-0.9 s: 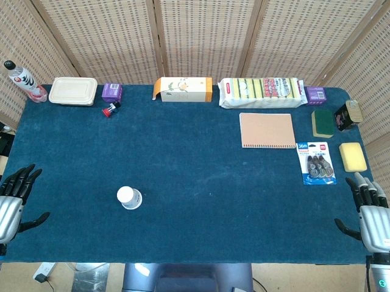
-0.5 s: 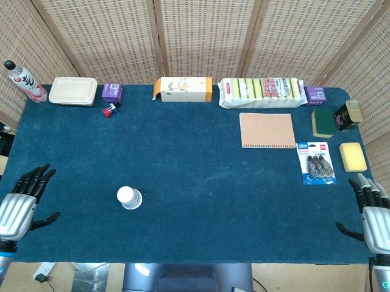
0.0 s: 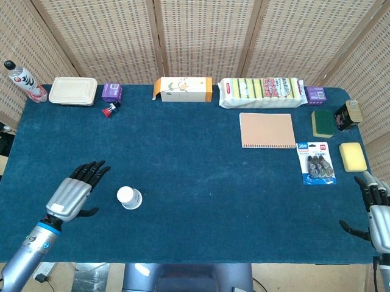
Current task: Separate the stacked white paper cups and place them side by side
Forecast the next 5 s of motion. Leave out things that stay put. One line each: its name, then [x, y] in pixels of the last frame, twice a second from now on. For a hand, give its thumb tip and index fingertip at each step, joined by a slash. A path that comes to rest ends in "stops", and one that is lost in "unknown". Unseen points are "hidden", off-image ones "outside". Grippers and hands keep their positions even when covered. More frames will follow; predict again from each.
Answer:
white paper cup: [129, 198] [129, 198] [129, 198] [129, 197] [124, 193] [111, 186] [100, 188] [109, 195] [111, 195] [110, 195] [108, 195]
left robot hand: [98, 209]/[110, 167] [118, 209]/[133, 172] [121, 206]/[131, 178] [122, 205]/[130, 181] [117, 201]/[124, 177] [103, 195]/[109, 170] [94, 196]/[99, 172] [106, 203]/[112, 180] [113, 204]/[118, 181] [111, 203]/[117, 180] [106, 203]/[113, 167]

